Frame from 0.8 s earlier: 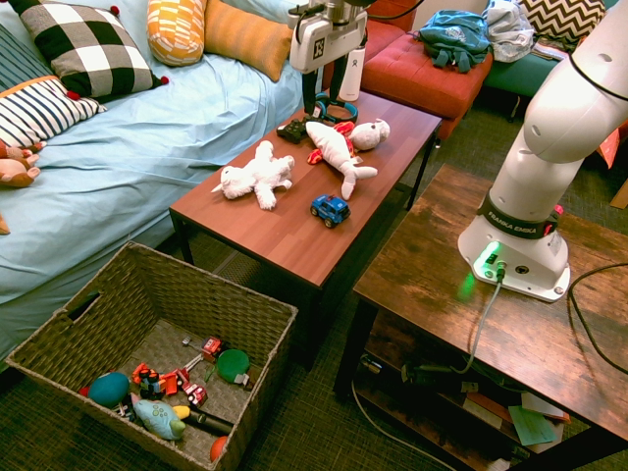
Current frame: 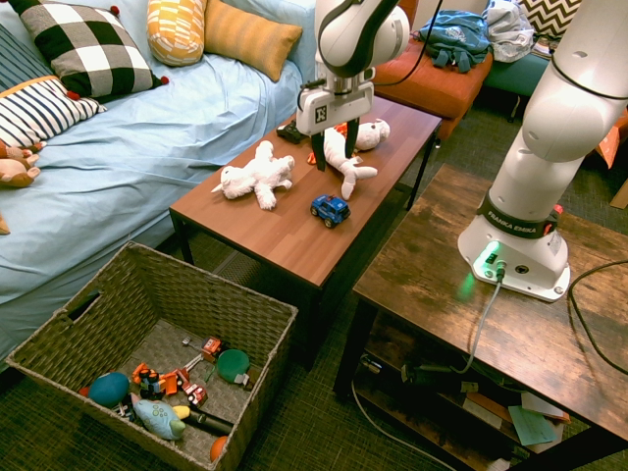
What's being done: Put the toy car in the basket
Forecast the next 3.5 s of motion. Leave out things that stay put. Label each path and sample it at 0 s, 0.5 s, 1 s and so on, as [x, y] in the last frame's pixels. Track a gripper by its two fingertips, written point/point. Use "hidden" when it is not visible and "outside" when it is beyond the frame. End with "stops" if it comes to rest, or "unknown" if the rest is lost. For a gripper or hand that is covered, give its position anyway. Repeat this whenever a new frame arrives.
blue toy car: [330, 210] [330, 210] [330, 210] [331, 209] [332, 191] [265, 206] [196, 229] [162, 251]
robot gripper: [322, 170]/[349, 158] [321, 190]/[345, 179] [320, 210]/[341, 199] [323, 212]/[339, 202] [328, 199]/[345, 188] [261, 218]/[280, 201] [193, 244]/[214, 221] [160, 267]/[181, 243]

